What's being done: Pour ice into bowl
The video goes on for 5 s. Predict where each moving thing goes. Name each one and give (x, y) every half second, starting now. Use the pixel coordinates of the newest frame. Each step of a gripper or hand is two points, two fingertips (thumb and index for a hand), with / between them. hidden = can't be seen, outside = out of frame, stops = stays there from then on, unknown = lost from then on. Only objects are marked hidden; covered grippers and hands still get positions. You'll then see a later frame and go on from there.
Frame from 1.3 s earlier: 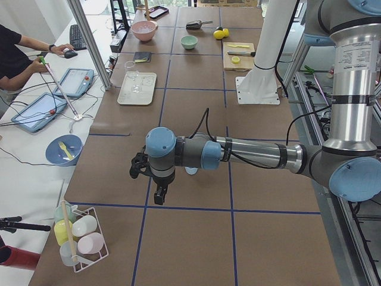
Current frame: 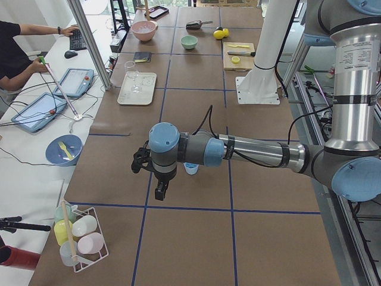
green bowl: (189, 42) (189, 42) (189, 42) (189, 42) (189, 42) (189, 42) (189, 43) (190, 43) (193, 56) (198, 73) (198, 81)
hand on the right: (71, 35)/(79, 29) (64, 40)/(70, 36) (56, 46)/(61, 43) (48, 52)/(52, 49) stops
robot's right gripper: (196, 7)/(196, 2) (195, 8)/(196, 4) (195, 18)/(193, 14) (190, 31)/(189, 26) (188, 37)/(188, 33) (189, 41)/(189, 36) (190, 39)/(190, 39) (190, 38)/(190, 38) (195, 54)/(195, 54) (200, 71)/(201, 71) (199, 84)/(199, 83)

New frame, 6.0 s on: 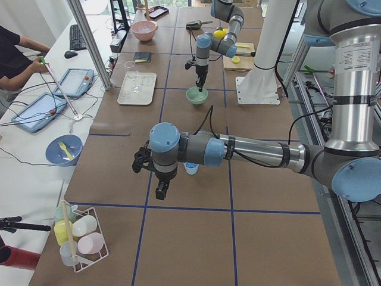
reacher stick with green handle: (61, 91) (61, 91) (61, 91) (61, 91) (61, 91) (61, 91) (61, 90) (61, 88) (61, 86) (61, 85) (60, 83)
robot's left gripper: (163, 196)/(170, 175) (163, 194)/(170, 174) (168, 182)/(174, 163) (183, 166)/(189, 149) (198, 168)/(198, 150) (204, 168)/(203, 151) (203, 171)/(202, 155) (203, 171)/(201, 156) (199, 175)/(198, 160) (196, 176)/(195, 161) (193, 175)/(193, 160)
robot's right gripper: (201, 92)/(201, 91) (198, 90)/(200, 87) (190, 66)/(195, 62) (190, 51)/(194, 47) stops

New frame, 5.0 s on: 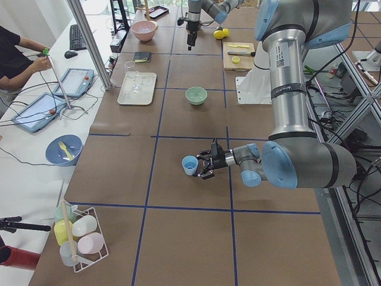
light blue cup: (190, 165) (189, 165) (189, 165) (189, 166) (188, 167) (188, 167) (185, 145) (182, 122) (185, 103) (189, 91) (189, 92)
robot's left gripper: (193, 175)/(192, 160) (191, 174)/(190, 159) (190, 173)/(189, 159) (187, 175)/(186, 161) (186, 178)/(185, 164) (185, 178)/(184, 165) (179, 166)/(179, 156) (175, 133)/(177, 124) (177, 108)/(181, 103) (182, 95)/(186, 93) (182, 89)/(186, 93)

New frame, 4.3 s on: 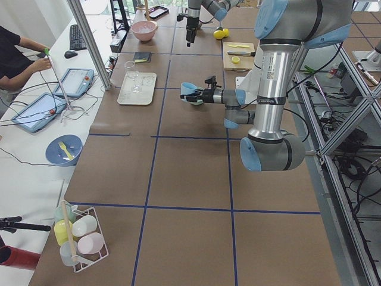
light blue cup: (189, 91) (189, 92) (189, 93) (189, 93) (189, 92) (190, 89) (190, 90) (189, 92) (191, 112) (191, 132) (191, 151)
robot's left gripper: (181, 97)/(185, 94) (182, 91)/(186, 92) (182, 88)/(185, 95) (183, 89)/(186, 99) (183, 91)/(186, 101) (185, 86)/(187, 97) (184, 83)/(186, 93) (183, 91)/(186, 98) (183, 117)/(187, 115) (186, 141)/(188, 133) (186, 160)/(187, 150)

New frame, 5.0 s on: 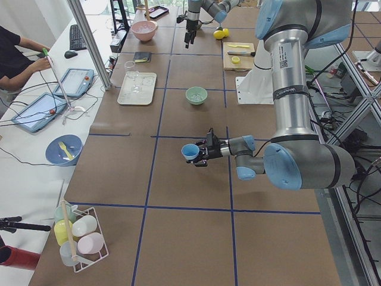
light blue cup: (190, 153) (190, 156) (190, 160) (191, 162) (191, 162) stops
robot's left gripper: (186, 161)/(187, 151) (186, 167)/(186, 157) (186, 169)/(187, 159) (186, 171)/(187, 161) (186, 172)/(187, 161) (188, 173)/(188, 159) (190, 173)/(192, 159) (199, 177)/(201, 163) (209, 176)/(215, 162) (212, 185)/(220, 171) (210, 198)/(219, 183)
robot's right gripper: (187, 49)/(192, 44) (188, 49)/(192, 45) (189, 50)/(193, 46) (189, 50)/(193, 46) (189, 51)/(193, 46) (189, 51)/(193, 47) (189, 51)/(193, 47) (189, 51)/(193, 47) (191, 53)/(195, 49) (202, 66)/(205, 62) (204, 82)/(207, 77)

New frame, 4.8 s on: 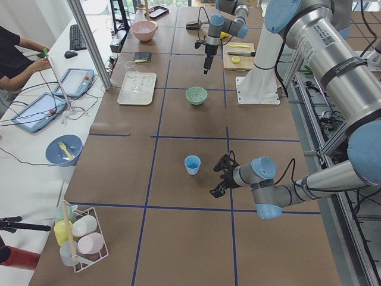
green bowl: (196, 95) (196, 95) (196, 95) (195, 92) (194, 88) (190, 71) (187, 52) (190, 45) (192, 42) (194, 38) (194, 39)
robot's left gripper: (211, 192)/(220, 178) (205, 201)/(214, 185) (198, 204)/(205, 187) (193, 209)/(199, 190) (188, 207)/(195, 189) (187, 202)/(192, 183) (187, 185)/(190, 166) (167, 182)/(171, 163) (161, 183)/(166, 164) stops
robot's right gripper: (206, 75)/(208, 70) (200, 88)/(204, 82) (196, 93)/(199, 87) (197, 94)/(199, 91) (198, 88)/(198, 88) (191, 66)/(191, 65) (189, 49)/(189, 49) (194, 41)/(194, 40) (195, 35)/(195, 35) (195, 35)/(195, 34) (193, 37)/(193, 37)

